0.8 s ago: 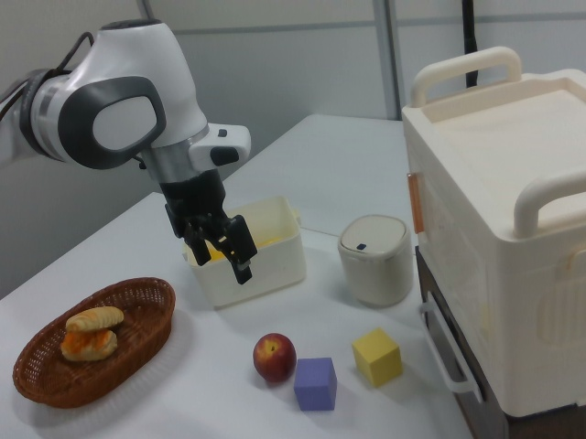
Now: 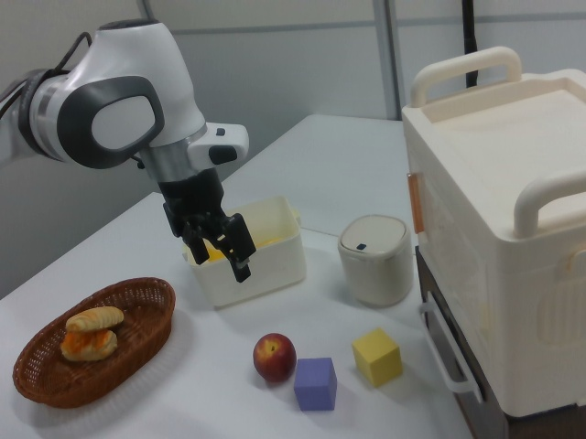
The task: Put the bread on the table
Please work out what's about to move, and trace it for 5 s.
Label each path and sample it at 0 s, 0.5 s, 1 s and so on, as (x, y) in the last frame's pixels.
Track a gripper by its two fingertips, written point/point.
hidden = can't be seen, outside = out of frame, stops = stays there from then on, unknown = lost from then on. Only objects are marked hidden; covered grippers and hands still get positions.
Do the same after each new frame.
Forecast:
pale ridged bread roll: (94, 319) (94, 319) (94, 319) (94, 319) (94, 319) (94, 319) (95, 319) (118, 311) (161, 294) (190, 283) hidden
gripper: (244, 277)/(206, 262) (237, 278)/(199, 263) (212, 273)/(173, 263) (156, 277)/(116, 274) (104, 289)/(69, 284) (107, 314)/(75, 308) (104, 341)/(78, 342) (106, 323)/(87, 323) (134, 300)/(116, 300) (223, 312)/(199, 311) (263, 322)/(221, 315)

